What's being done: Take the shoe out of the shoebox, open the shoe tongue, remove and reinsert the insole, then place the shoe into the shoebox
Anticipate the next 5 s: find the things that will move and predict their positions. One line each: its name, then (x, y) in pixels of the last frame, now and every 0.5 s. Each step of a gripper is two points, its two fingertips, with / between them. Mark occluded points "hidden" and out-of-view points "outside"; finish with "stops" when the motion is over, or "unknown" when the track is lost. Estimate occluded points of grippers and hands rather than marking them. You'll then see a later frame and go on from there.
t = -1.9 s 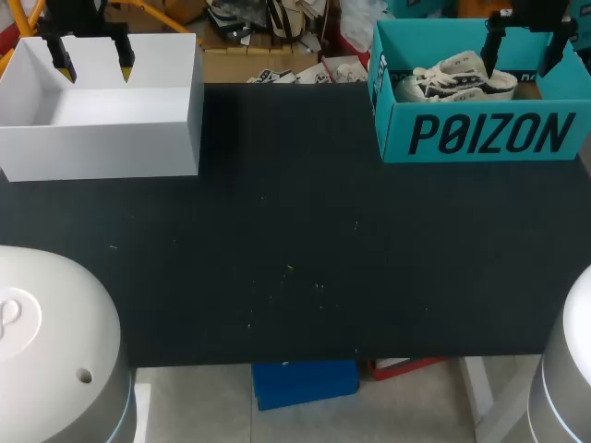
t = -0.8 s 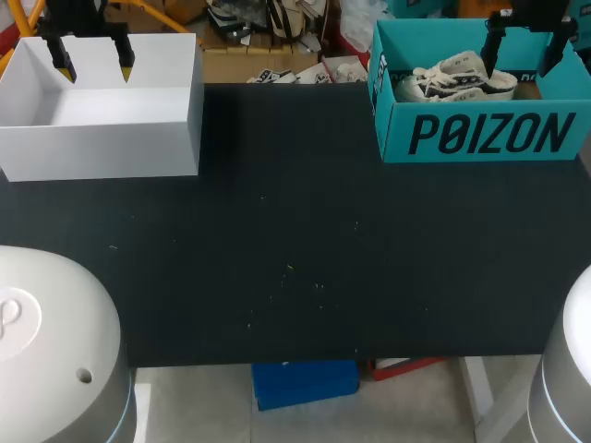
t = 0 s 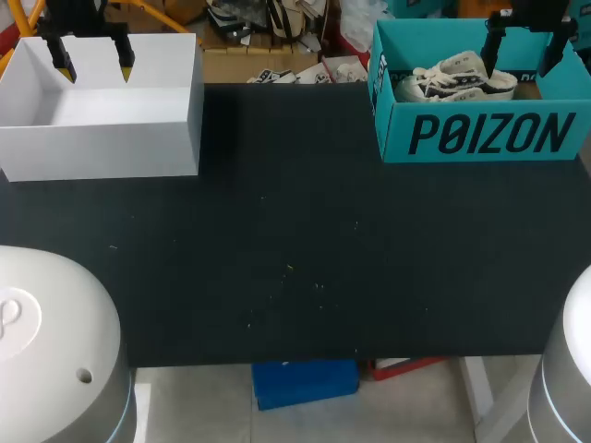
robot's right gripper: (490, 76)/(537, 75) (490, 76)/(537, 75) (490, 71)/(530, 52) (495, 76)/(518, 46) (509, 81)/(509, 46) (491, 72)/(487, 51) (472, 88)/(469, 74) (470, 98)/(467, 84) (463, 112)/(460, 101) (456, 123)/(454, 114) (456, 117)/(456, 117)

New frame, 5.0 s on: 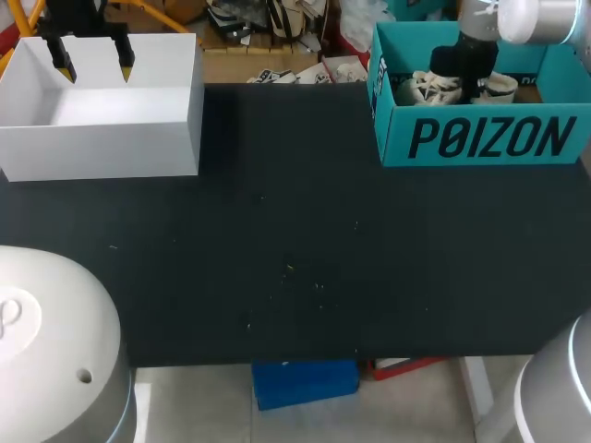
black and cream sneaker: (464, 116) (479, 95) (487, 71) (480, 54) (421, 74) (331, 122) (280, 169) (269, 203) (263, 218) (261, 223) (261, 223)
robot's right gripper: (456, 117)/(456, 117) (471, 94)/(471, 94) (484, 62)/(484, 62) (479, 43)/(479, 42) (422, 61)/(422, 61) (329, 105)/(329, 104) (275, 149)/(275, 148) (268, 187)/(268, 187) (261, 208)/(261, 207) (258, 213)/(260, 199) (257, 194)/(261, 160)

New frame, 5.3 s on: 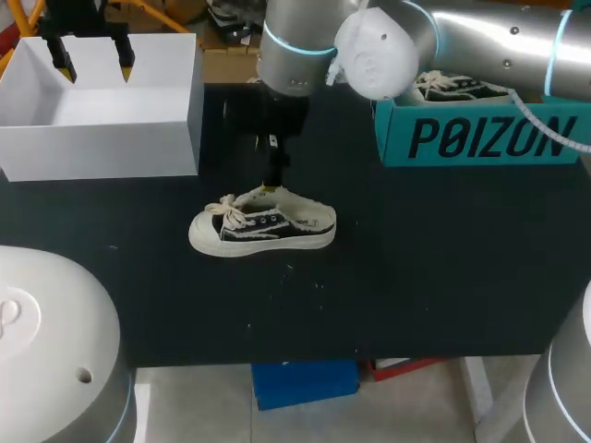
robot's right gripper: (262, 190)/(259, 154) (282, 190)/(278, 156) (280, 193)/(280, 158) (302, 215)/(301, 177) (318, 227)/(312, 190) (318, 234)/(311, 198) (313, 240)/(307, 204) (310, 246)/(306, 211) (310, 246)/(309, 211) (309, 245)/(309, 211) (307, 245)/(305, 215)

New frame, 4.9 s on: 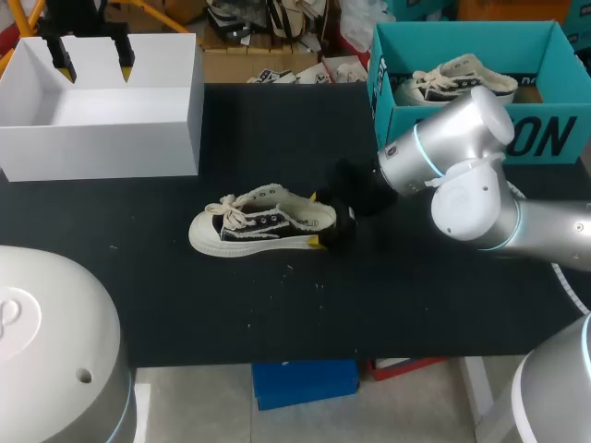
robot's left gripper: (76, 79)/(123, 79) (75, 78)/(123, 79) (120, 107)/(171, 99) (159, 148)/(211, 141) (171, 158)/(223, 156) (213, 178)/(262, 182) (240, 201)/(287, 206) (239, 210)/(283, 218) (255, 214)/(277, 219) (267, 213)/(268, 213) (271, 195)/(271, 195)

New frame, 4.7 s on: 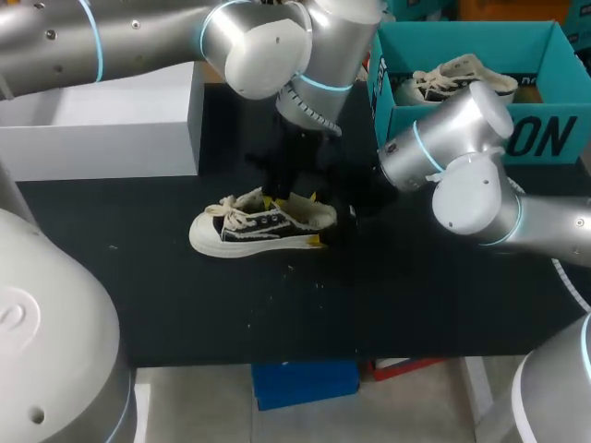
robot's left gripper: (269, 208)/(270, 208) (264, 187)/(266, 187) (238, 183)/(239, 183) (213, 193)/(214, 193) (203, 201)/(207, 200) (174, 184)/(210, 183) (163, 158)/(194, 172) (206, 153)/(219, 180) (192, 161)/(195, 179) (215, 179)/(215, 179) (226, 178)/(226, 183)

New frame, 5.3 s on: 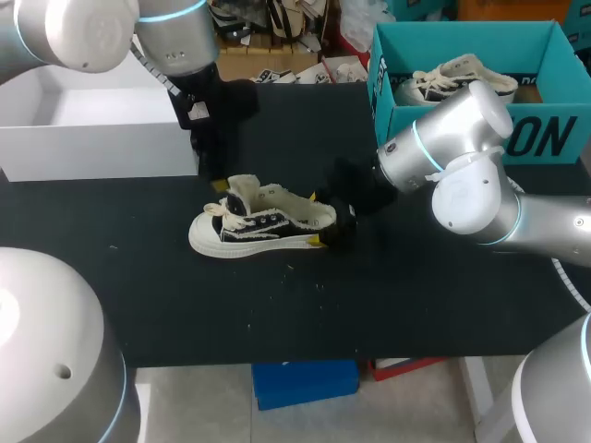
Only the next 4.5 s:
robot's left gripper: (227, 171)/(226, 190) (228, 166)/(225, 195) (235, 174)/(232, 202) (244, 195)/(242, 208) (264, 195)/(264, 195) (272, 205)/(272, 205) (272, 227)/(272, 227) (275, 235)/(275, 235) (275, 241)/(275, 241) (275, 242)/(276, 246)

